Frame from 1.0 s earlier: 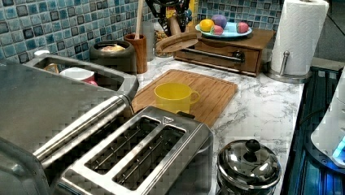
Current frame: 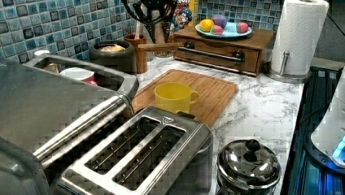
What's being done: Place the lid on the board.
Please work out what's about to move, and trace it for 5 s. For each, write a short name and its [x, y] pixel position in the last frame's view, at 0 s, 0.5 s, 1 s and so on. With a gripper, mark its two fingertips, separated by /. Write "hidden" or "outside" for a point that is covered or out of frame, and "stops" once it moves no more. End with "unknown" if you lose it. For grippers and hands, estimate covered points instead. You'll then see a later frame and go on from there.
round wooden lid with post handle: [160, 42] [169, 41] [181, 42] [186, 43] [187, 51] [193, 67] [193, 73] [192, 75] stops
black robot gripper: [154, 41]/[167, 40] [162, 40]/[175, 39] [175, 42]/[187, 40] [180, 42]/[193, 41] [182, 51]/[194, 50] [187, 68]/[199, 66] [183, 71]/[201, 70] [176, 70]/[202, 68] [173, 68]/[198, 67] [170, 66]/[196, 64] [170, 65]/[195, 64]

